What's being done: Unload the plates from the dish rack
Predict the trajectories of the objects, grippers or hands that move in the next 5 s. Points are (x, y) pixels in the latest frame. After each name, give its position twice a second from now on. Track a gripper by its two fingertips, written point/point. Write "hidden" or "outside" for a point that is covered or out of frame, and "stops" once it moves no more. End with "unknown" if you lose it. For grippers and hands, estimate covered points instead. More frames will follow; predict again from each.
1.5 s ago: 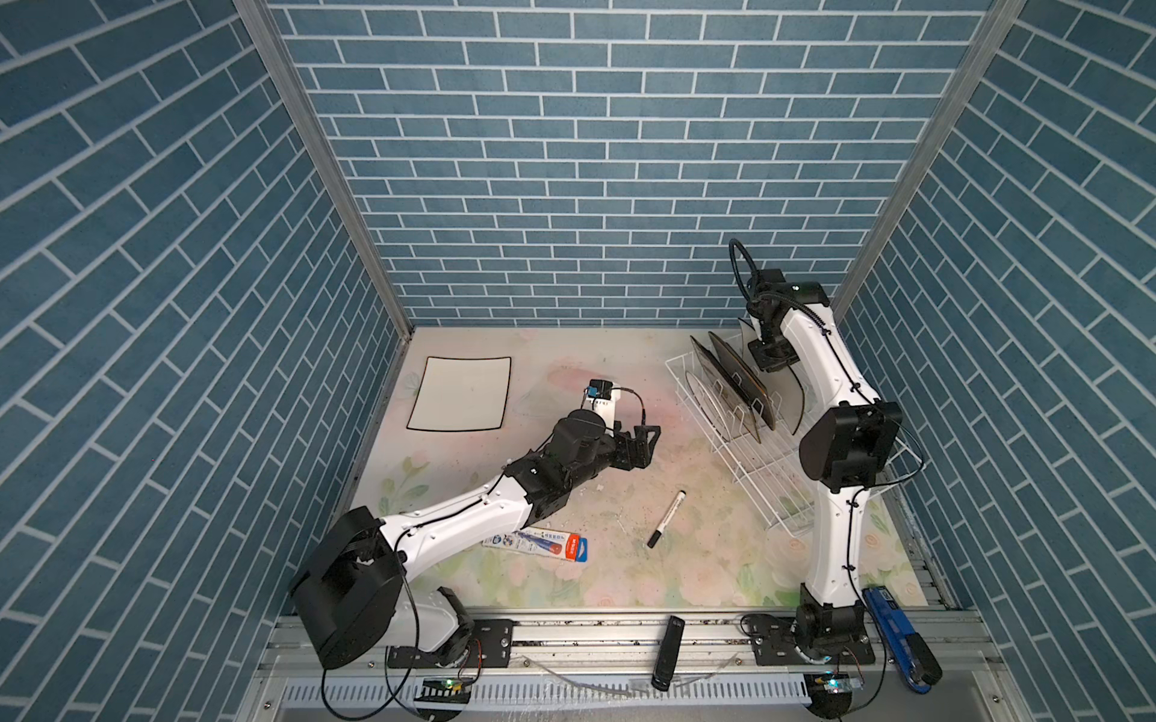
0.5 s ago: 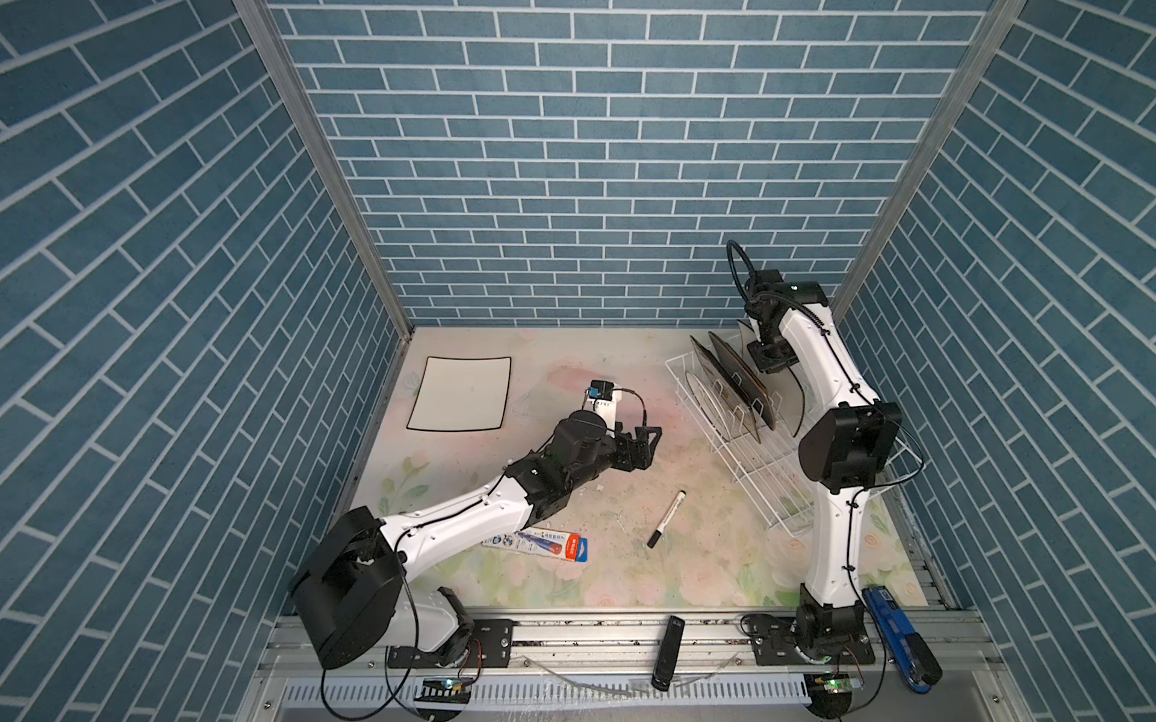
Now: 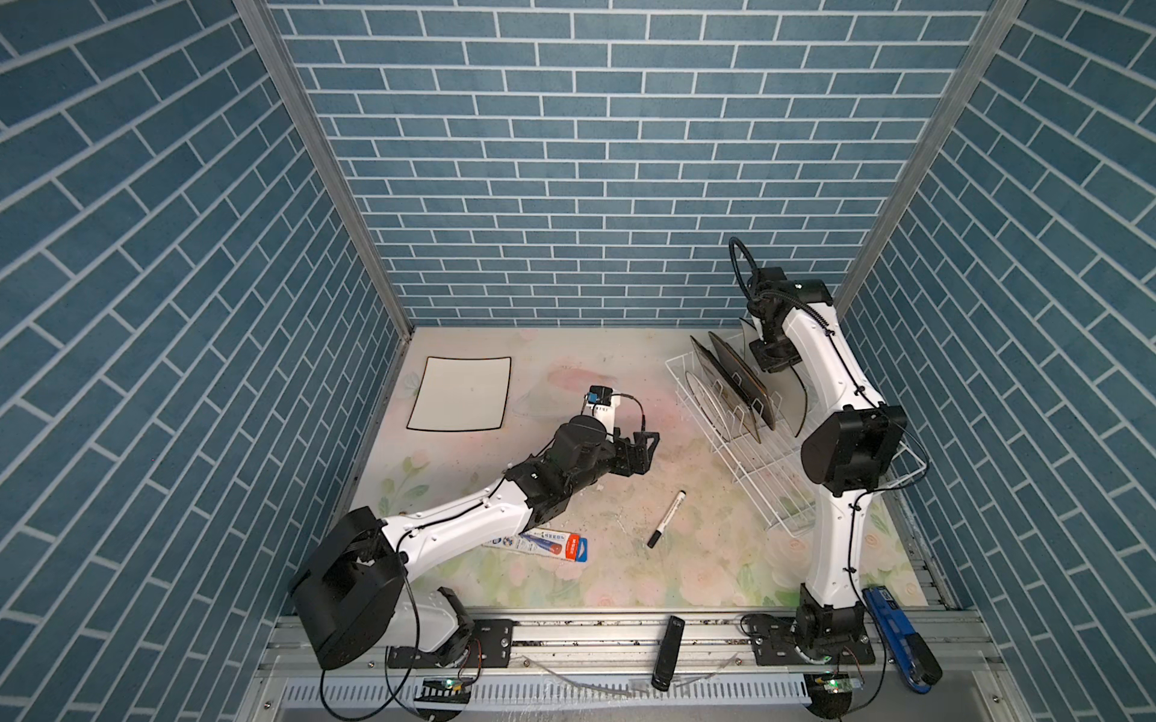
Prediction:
white square plate with black rim: (775, 381) (776, 373) (776, 365) (767, 346) (758, 326) (738, 319) (705, 326) (690, 323) (693, 308) (695, 294) (695, 293)
robot's left gripper: (622, 431)/(659, 437) (621, 432)/(658, 437) (621, 433)/(657, 438) (622, 431)/(658, 436) (627, 428)/(663, 432) (619, 419)/(653, 423) (619, 411)/(648, 417) (615, 400)/(637, 402) (623, 387)/(632, 382) (627, 347)/(634, 347) (634, 337)/(642, 336)
robot's right gripper: (777, 368)/(786, 364) (782, 362)/(790, 358) (782, 355)/(791, 350) (798, 333)/(808, 328) (800, 322)/(812, 317) (750, 326)/(760, 323) (723, 330)/(729, 329) (705, 321)/(710, 321) (714, 318)/(718, 317) (726, 314)/(729, 313) (727, 313)/(730, 313)

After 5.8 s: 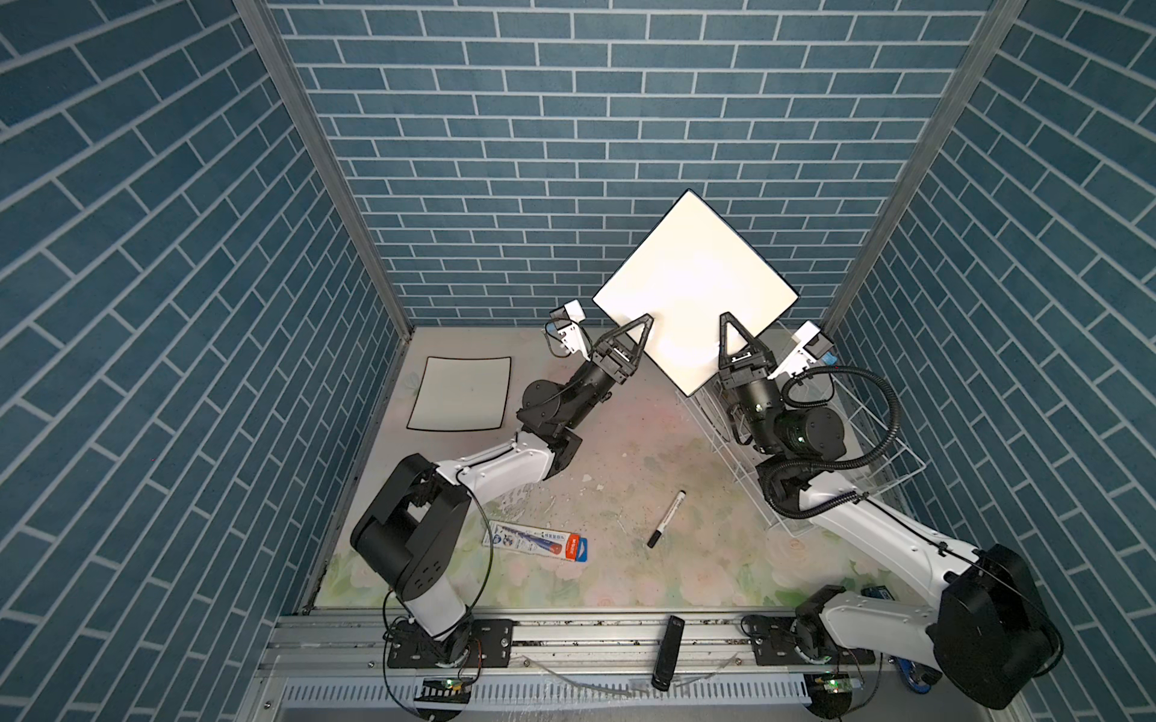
white square plate with black rim: (694, 292) (687, 292) (682, 291) (679, 285) (677, 280) (678, 285) (672, 294) (654, 287) (613, 290) (546, 310) (494, 333)
robot's left gripper: (647, 317)/(650, 318) (649, 314)/(650, 315) (649, 314)/(650, 314) (648, 314)/(649, 314) (650, 315)/(650, 315) (648, 314)/(648, 313) (643, 323)/(643, 322) (627, 315)/(628, 314) (596, 317)/(597, 315) (523, 333)/(523, 331) (480, 369)/(480, 366)
robot's right gripper: (726, 314)/(728, 314) (725, 314)/(726, 314) (716, 313)/(717, 313) (713, 310)/(715, 309) (710, 303)/(711, 303) (712, 303)/(713, 303) (731, 307)/(732, 311) (749, 315)/(748, 322) (747, 322)/(748, 331) (705, 341)/(714, 352) (654, 376)/(674, 389)

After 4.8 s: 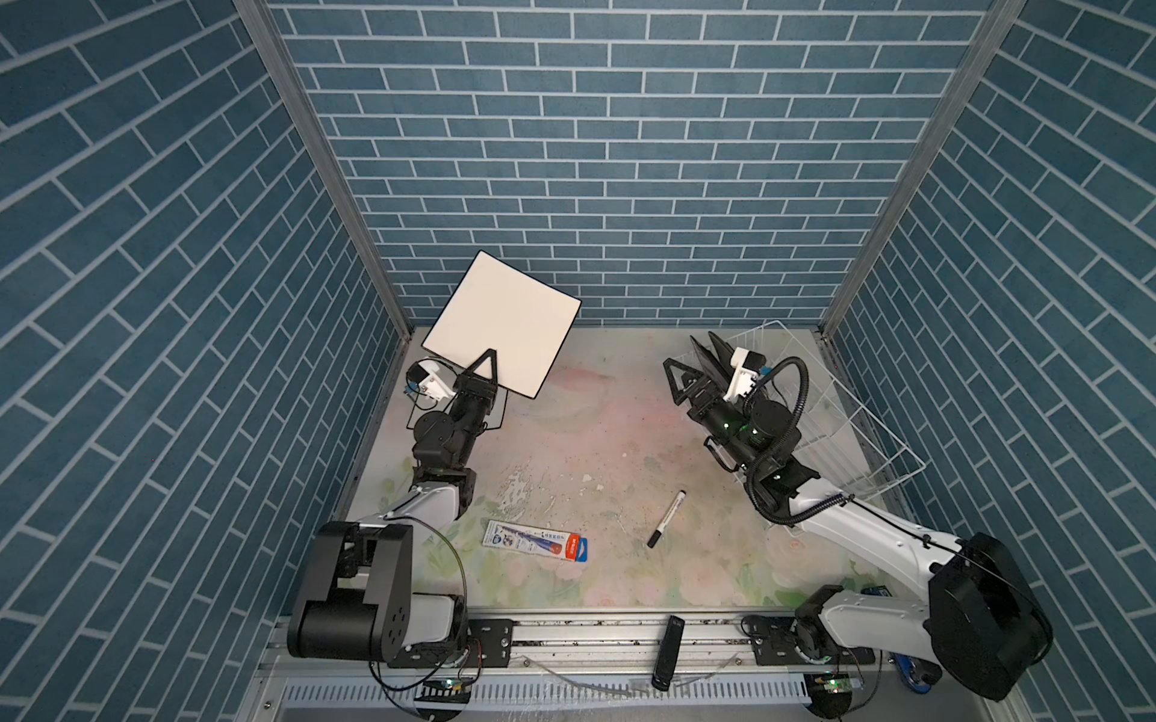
white square plate with black rim: (502, 325) (482, 345) (461, 365) (443, 379) (443, 378) (446, 379) (447, 379) (448, 383) stops
robot's left gripper: (493, 353)/(493, 350) (461, 387)/(461, 384) (443, 405)/(443, 401) (442, 404)/(442, 400) (442, 400)/(441, 396) (443, 403)/(443, 398) (445, 403)/(444, 398) stops
robot's right gripper: (667, 362)/(683, 375) (632, 393)/(656, 403) (607, 403)/(636, 410) (592, 401)/(621, 408) (576, 403)/(606, 410) (571, 406)/(600, 413) stops

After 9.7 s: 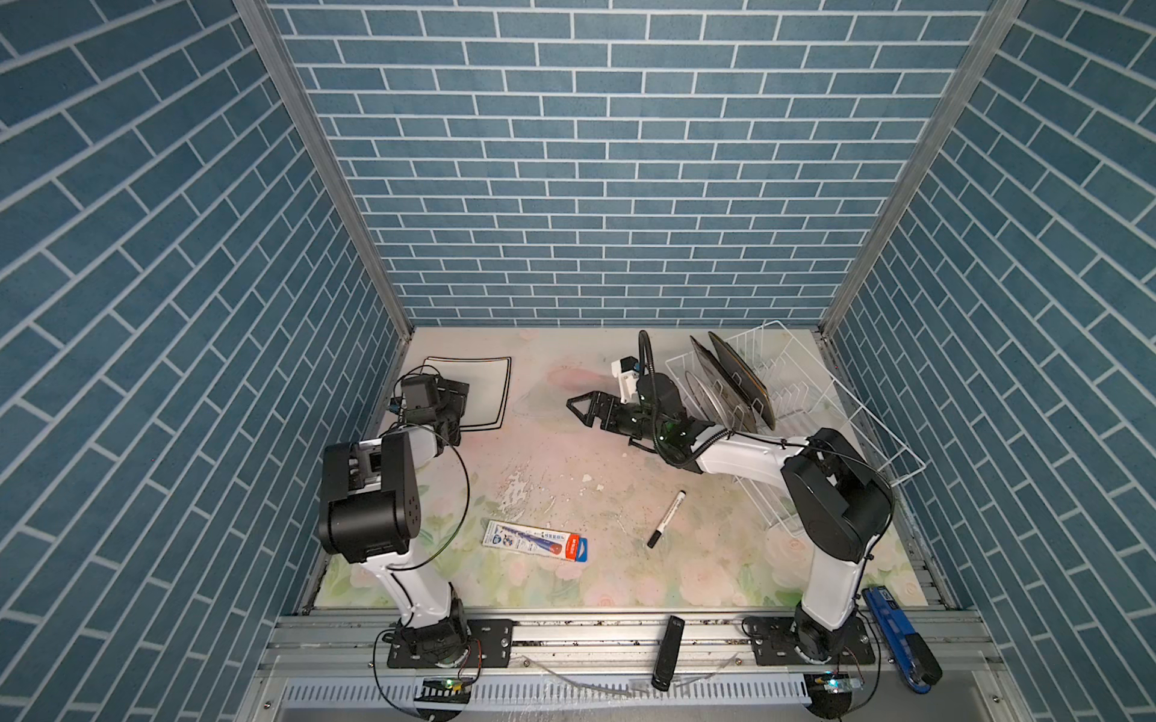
robot's left gripper: (457, 424)/(463, 386) (456, 427)/(463, 388) (455, 429)/(462, 390) (455, 443)/(464, 403) (451, 449)/(463, 408) (453, 436)/(465, 396) (455, 434)/(467, 394) (457, 432)/(470, 393) (456, 434)/(468, 394) (450, 405)/(483, 374) (517, 386)/(567, 392)
robot's right gripper: (567, 403)/(593, 411) (568, 401)/(594, 409) (568, 400)/(594, 408) (571, 404)/(597, 412) (580, 404)/(605, 411) (584, 401)/(610, 409) (584, 401)/(610, 408) (584, 401)/(610, 409) (588, 401)/(615, 408) (624, 403)/(659, 403) (709, 412)/(757, 399)

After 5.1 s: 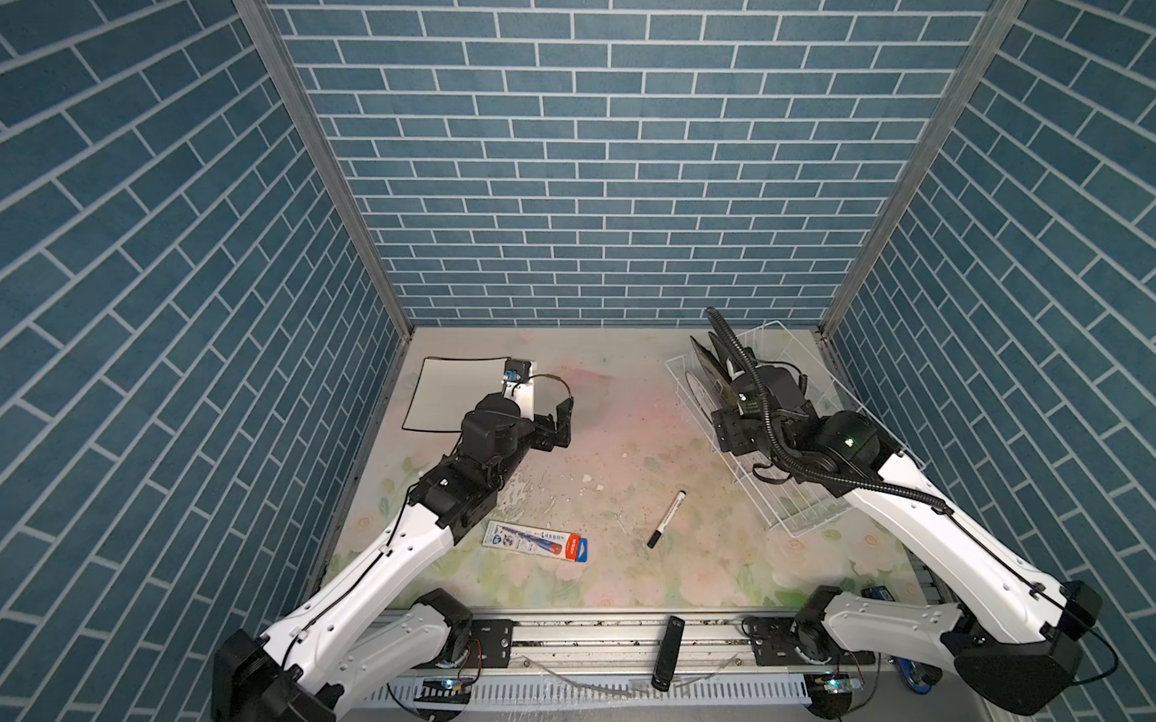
robot's left gripper: (522, 391)/(572, 400) (568, 411)/(613, 434) (595, 415)/(637, 442) (590, 420)/(632, 446) (591, 425)/(632, 450) stops
robot's right gripper: (719, 416)/(764, 402) (749, 417)/(789, 404) (737, 412)/(769, 398) (741, 405)/(762, 395) (738, 404)/(756, 396) (735, 403)/(750, 396) (743, 395)/(750, 392) stops

